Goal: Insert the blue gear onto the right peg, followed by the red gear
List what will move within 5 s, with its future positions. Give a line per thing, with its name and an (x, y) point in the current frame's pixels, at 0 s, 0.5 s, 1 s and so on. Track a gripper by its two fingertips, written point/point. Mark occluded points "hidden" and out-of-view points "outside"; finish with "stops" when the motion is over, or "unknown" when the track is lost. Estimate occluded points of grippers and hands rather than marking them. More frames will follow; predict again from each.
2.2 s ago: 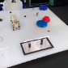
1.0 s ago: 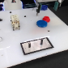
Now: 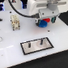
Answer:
blue gear: (42, 24) (43, 23) (44, 23) (47, 24) (49, 24) (51, 24) (49, 30) (49, 39) (46, 39) (43, 40) (42, 39)
gripper: (39, 23)/(53, 21) (38, 25)/(51, 23) (41, 25)/(49, 24) (43, 22)/(53, 20) (45, 23)/(57, 21) (45, 26)/(57, 24) (41, 33)/(55, 31) (41, 42)/(55, 40) (41, 41)/(54, 38) (39, 39)/(52, 37) (34, 42)/(48, 40)

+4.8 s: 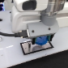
blue gear: (41, 40) (44, 38) (44, 36) (43, 39) (42, 42) (42, 44) stops
gripper: (34, 42)/(47, 40) (37, 39)/(50, 37) (37, 39)/(50, 37) (36, 43)/(49, 41) (36, 48)/(48, 45) (38, 40)/(56, 36) (42, 26)/(61, 23) (45, 18)/(61, 16) (43, 16)/(57, 14) (42, 19)/(55, 17) (44, 17)/(53, 16)

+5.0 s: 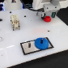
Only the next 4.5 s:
red gear: (47, 19) (50, 18) (52, 15) (52, 15) (50, 18) (49, 21) (48, 30) (45, 37) (42, 42) (42, 40)
gripper: (44, 17)/(53, 16) (47, 17)/(52, 16) (49, 12)/(56, 11) (48, 12)/(55, 11) (46, 12)/(54, 11) (44, 17)/(53, 16) (42, 29)/(52, 27) (39, 35)/(49, 34) (36, 40)/(44, 38) (36, 38)/(45, 37)

